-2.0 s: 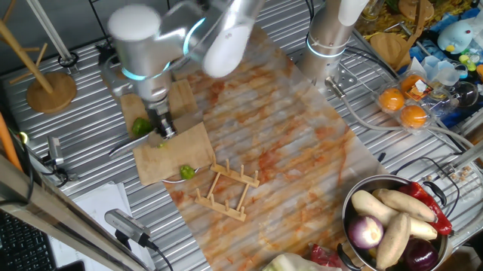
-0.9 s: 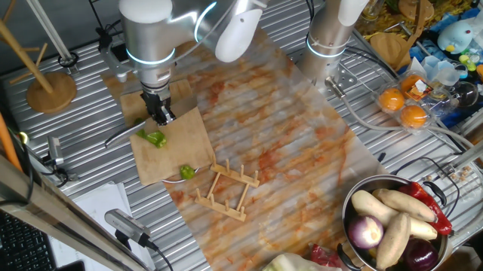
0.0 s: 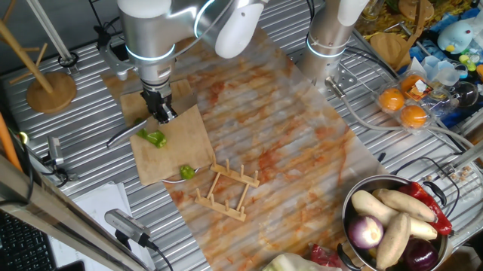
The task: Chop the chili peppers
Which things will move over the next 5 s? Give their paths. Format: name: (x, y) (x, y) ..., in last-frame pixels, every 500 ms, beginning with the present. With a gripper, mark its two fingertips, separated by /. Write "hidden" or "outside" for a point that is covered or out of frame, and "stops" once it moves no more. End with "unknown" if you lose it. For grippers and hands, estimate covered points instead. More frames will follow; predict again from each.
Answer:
steel cleaver knife: (158, 115) (158, 115) (158, 115) (158, 114) (158, 114) (154, 116) (149, 119) (145, 120) (148, 122) (150, 122) (152, 121)
gripper: (161, 122)/(161, 122) (161, 122)/(161, 122) (162, 122)/(161, 121) (162, 121)/(162, 121) (160, 121)/(160, 121) (156, 125)/(156, 125) (150, 127)/(150, 127) (147, 127)/(147, 127) (151, 130)/(151, 130) (151, 130)/(151, 130) (155, 128)/(155, 128)

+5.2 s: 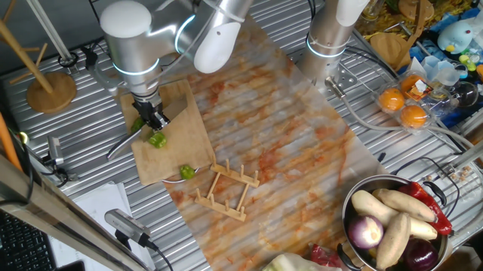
green chili pepper piece: (158, 140) (157, 140) (157, 140) (157, 140) (154, 142) (155, 142) (162, 140) (159, 142) (152, 145) (149, 153) (148, 154)
gripper: (155, 129)/(155, 129) (155, 130)/(155, 130) (155, 130)/(155, 130) (154, 130)/(153, 130) (150, 132)/(150, 132) (155, 132)/(155, 132) (167, 128)/(167, 128) (162, 129)/(162, 129) (155, 136)/(155, 135) (158, 135)/(157, 135) (166, 124)/(165, 124)

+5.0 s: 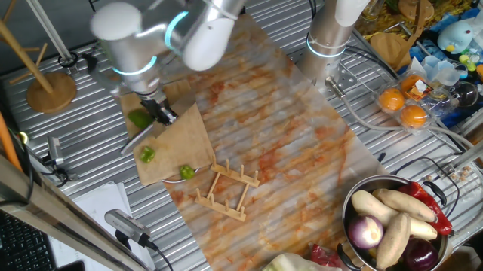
steel cleaver knife: (162, 118) (157, 105) (149, 105) (142, 105) (138, 104) (139, 104) (136, 105) stops
gripper: (166, 124)/(165, 124) (161, 112)/(161, 112) (146, 108)/(146, 108) (143, 108)/(143, 108) (142, 110)/(141, 110) (143, 110)/(143, 110) (143, 110)/(143, 110) (135, 114)/(135, 114) stops

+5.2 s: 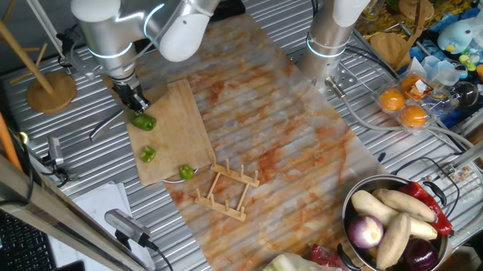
steel cleaver knife: (135, 106) (132, 109) (131, 111) (134, 108) (133, 110) (133, 111) (137, 109) (140, 107) (138, 109) (140, 109) (145, 107)
green chili pepper: (143, 121) (141, 122) (141, 122) (143, 120) (143, 120) (142, 120) (145, 118) (149, 116) (147, 118) (148, 118) (152, 117)
gripper: (138, 112)/(137, 112) (135, 114)/(135, 114) (134, 116)/(134, 116) (139, 111)/(139, 111) (139, 112)/(139, 112) (136, 118)/(136, 118) (139, 116)/(139, 116) (144, 112)/(144, 112) (140, 117)/(140, 117) (144, 115)/(143, 115) (148, 113)/(148, 112)

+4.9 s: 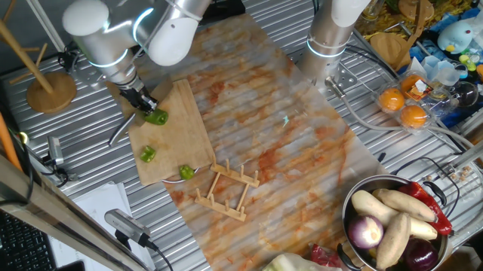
steel cleaver knife: (146, 106) (141, 110) (137, 114) (142, 112) (149, 109) (143, 113) (141, 115) (143, 114) (146, 109) stops
green chili pepper: (153, 116) (149, 120) (145, 124) (149, 122) (156, 118) (153, 122) stops
gripper: (149, 112)/(148, 112) (144, 115)/(144, 115) (137, 124)/(137, 124) (144, 119)/(143, 119) (151, 115)/(151, 115) (146, 117)/(145, 117) (144, 121)/(144, 120) (144, 120)/(144, 120) (149, 114)/(149, 114) (151, 110)/(151, 109) (149, 113)/(149, 112)

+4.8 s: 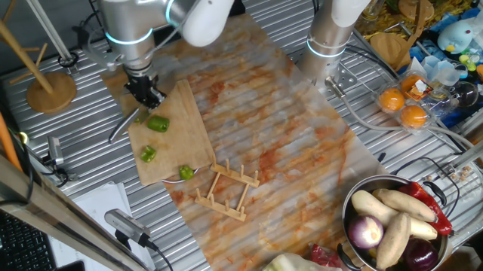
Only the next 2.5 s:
steel cleaver knife: (146, 103) (145, 109) (149, 112) (150, 114) stops
gripper: (151, 109)/(151, 109) (149, 115)/(149, 115) (153, 119)/(152, 119) stops

